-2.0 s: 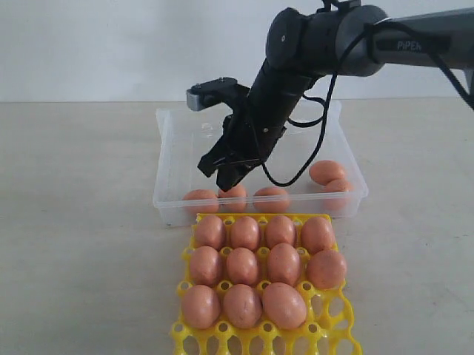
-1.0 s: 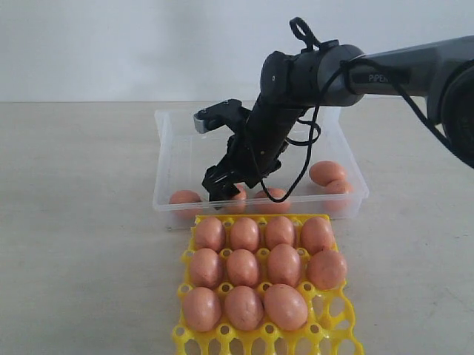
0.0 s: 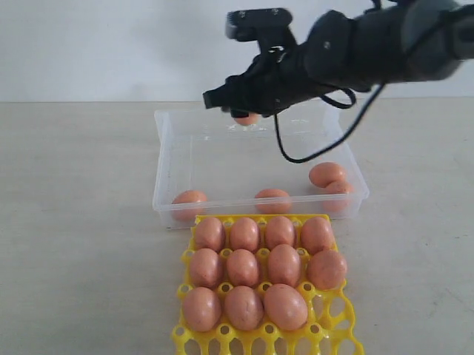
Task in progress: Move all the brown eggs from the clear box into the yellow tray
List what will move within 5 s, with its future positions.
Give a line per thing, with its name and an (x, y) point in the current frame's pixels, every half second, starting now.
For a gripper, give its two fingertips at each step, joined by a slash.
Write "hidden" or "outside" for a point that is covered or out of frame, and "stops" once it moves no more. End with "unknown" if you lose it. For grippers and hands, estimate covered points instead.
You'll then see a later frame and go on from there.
brown egg: (245, 115) (331, 175) (363, 277) (348, 269) (325, 255) (315, 254) hidden hidden (319, 277) stops
brown egg: (327, 175) hidden (327, 175) (327, 175) (327, 175) (309, 162) (292, 164) (280, 170) (280, 170) (280, 170) hidden
brown egg: (272, 201) (272, 201) (272, 201) (272, 201) (272, 201) (269, 188) (273, 187) (276, 189) stops
brown egg: (337, 195) hidden (337, 195) (337, 195) (337, 195) (328, 181) hidden hidden hidden (329, 185) (329, 185)
clear plastic box: (256, 165) (256, 165) (256, 165) (256, 165) (256, 165) (253, 158) stops
yellow egg tray: (265, 291) (265, 291) (265, 291) (265, 291) (266, 290) (258, 284) stops
robot's right gripper: (226, 102)/(251, 97) (306, 179)/(338, 169) (332, 283)/(363, 265) (318, 328)/(348, 307) (300, 256)/(331, 241) (283, 258)/(312, 245) (281, 253)/(309, 237) (280, 259)/(311, 236) (287, 161)/(326, 145) (265, 102)/(277, 97) (264, 118)/(281, 105)

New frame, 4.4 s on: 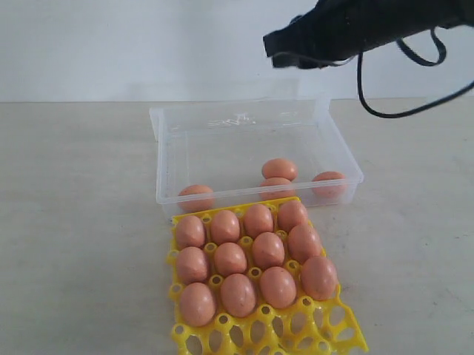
brown egg: (280, 170) hidden hidden hidden (233, 65) hidden (118, 266) (168, 319) hidden hidden hidden
robot's right gripper: (272, 57)/(285, 55) (266, 114)/(283, 101) (264, 175)/(268, 152) (274, 179)/(280, 159) (218, 92)/(242, 82) outside (65, 250)/(111, 217) (152, 346)/(190, 314) outside/(199, 328) outside/(203, 326) outside/(210, 328)

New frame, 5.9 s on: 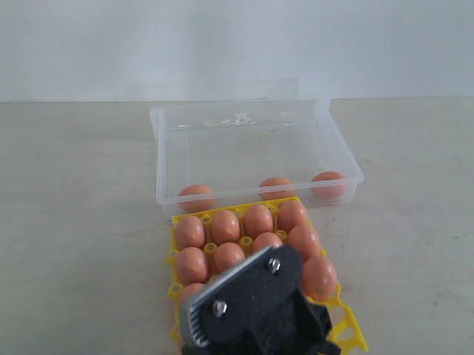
brown egg: (196, 343) (197, 336) hidden hidden (205, 338) (205, 338) (205, 338) (205, 338) (205, 338) (205, 338) (208, 343)
brown egg: (196, 198) (196, 198) (196, 198) (196, 198) (196, 198) (196, 198) (196, 198) (205, 195) (207, 197) (209, 198) (210, 204)
robot's right gripper: (189, 348)/(190, 347) outside outside (169, 347)/(169, 347) (198, 102)/(198, 102) (249, 158)/(249, 158) (187, 159)/(197, 130) (182, 194)/(192, 166) (172, 175)/(193, 152) (188, 167)/(223, 166) (200, 198)/(216, 175)

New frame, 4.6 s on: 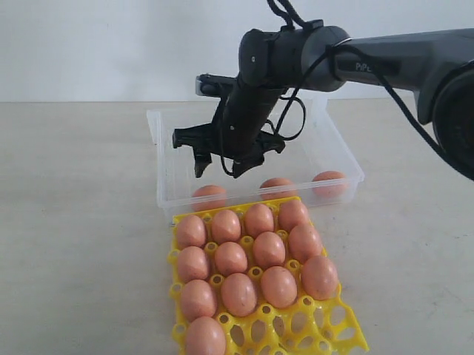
brown egg: (319, 277) (322, 281) (327, 287) (330, 291) (332, 293) (333, 294) (333, 294) hidden (333, 294) (332, 294) hidden
brown egg: (205, 338) (208, 344) (214, 353) (218, 354) (220, 354) (220, 354) (220, 354) (220, 354) hidden hidden hidden
brown egg: (210, 198) (210, 204) (211, 201) (212, 194) (211, 186) hidden (263, 201) (243, 322) (241, 337) (251, 339) hidden
brown egg: (277, 189) (277, 192) (279, 196) (279, 199) (279, 201) (279, 201) hidden (279, 201) stops
clear plastic box: (251, 157) (249, 160) (247, 165) (246, 167) stops
yellow egg tray: (257, 283) (259, 286) (263, 293) (265, 296) stops
robot's right gripper: (196, 171)/(230, 171) (197, 199)/(211, 175) (204, 212)/(214, 186) (204, 216)/(213, 197) (197, 200)/(212, 185) (228, 98)/(259, 89) (215, 299)/(247, 265) (213, 335)/(245, 307) outside/(249, 326) outside/(254, 325) outside/(257, 323)

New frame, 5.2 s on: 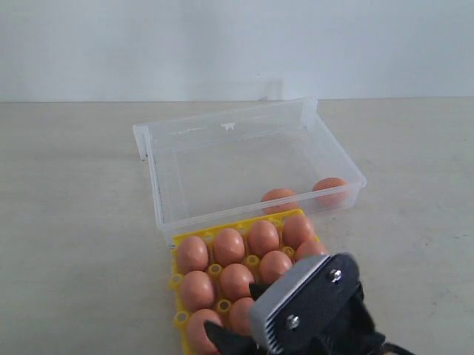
brown egg: (279, 201) (279, 201) (279, 201) (279, 201) (279, 201) (279, 201) (279, 201) (279, 200) (281, 194) (281, 181) (321, 167)
robot's right gripper: (210, 334)/(250, 294) (308, 34)/(320, 32) (374, 47)/(374, 46) outside (327, 164)/(327, 164) (271, 178)/(274, 160) (271, 191)/(273, 158) (270, 196)/(272, 164) (273, 208)/(275, 178) (275, 203)/(279, 185) (330, 67)/(359, 60)

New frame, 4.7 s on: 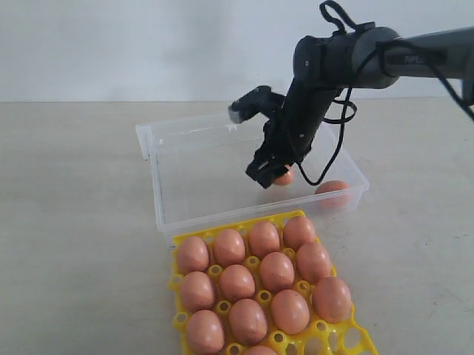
brown egg: (281, 175) (347, 162) (362, 227) (344, 312) (326, 325) (316, 330) hidden (261, 186) (293, 311) (307, 342) (313, 339)
robot's right gripper: (263, 183)/(278, 170) outside (306, 298)/(328, 274) (317, 326)/(340, 301) (302, 346)/(322, 315) (297, 349)/(319, 324) (271, 114)/(299, 104) (241, 201)/(261, 179) (266, 329)/(284, 297) outside/(295, 328) outside/(303, 325)

